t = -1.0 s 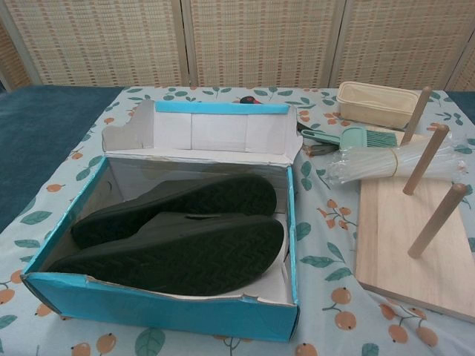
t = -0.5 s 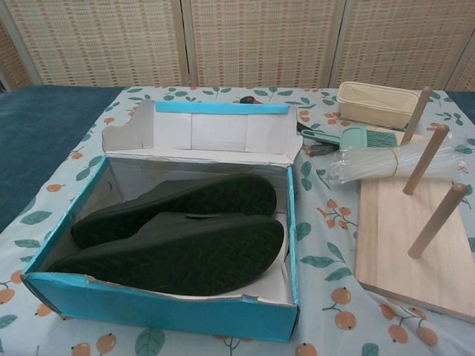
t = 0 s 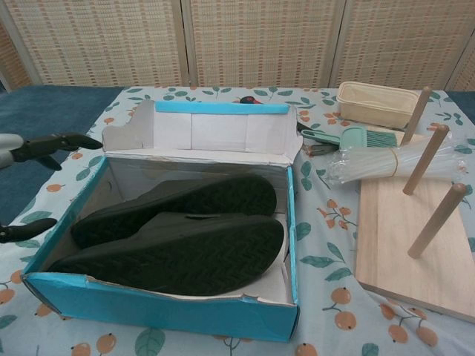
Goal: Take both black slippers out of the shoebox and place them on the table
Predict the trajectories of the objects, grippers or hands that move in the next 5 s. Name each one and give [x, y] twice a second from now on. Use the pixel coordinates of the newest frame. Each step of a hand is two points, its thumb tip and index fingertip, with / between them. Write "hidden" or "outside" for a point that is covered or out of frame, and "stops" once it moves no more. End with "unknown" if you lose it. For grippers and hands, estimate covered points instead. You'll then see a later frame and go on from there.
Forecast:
black slipper: [177, 212] [177, 212] [172, 211] [172, 196] [132, 124] [24, 75] [0, 123] [0, 157] [31, 183] stops
black slipper: [175, 256] [175, 256] [175, 254] [177, 252] [177, 239] stops
five-fingered robot hand: [56, 221]/[102, 145] [128, 230]/[164, 161] [128, 233]/[148, 190] [131, 210]/[141, 179] [90, 138]/[95, 102] outside outside outside outside [63, 173]/[91, 98] [146, 235]/[175, 169]

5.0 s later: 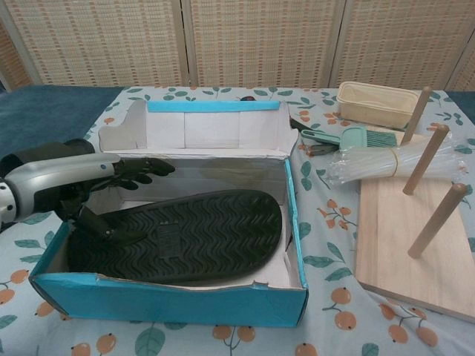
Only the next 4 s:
black slipper: [33, 184] [33, 184] [33, 184] [33, 184] [33, 184] [33, 184] [35, 187] [44, 201] [45, 202]
black slipper: [177, 237] [169, 252] [159, 271] [158, 241] [93, 101] [3, 67] [3, 129] [19, 164] [27, 171]
blue cardboard shoebox: [177, 221] [170, 234] [164, 248] [166, 248] [179, 243] stops
five-fingered robot hand: [146, 235]/[175, 169] [138, 267]/[168, 217] [144, 256]/[163, 228] [160, 216]/[180, 195] [108, 93]/[124, 69] outside outside [22, 182]/[46, 148] [4, 164]/[19, 107]

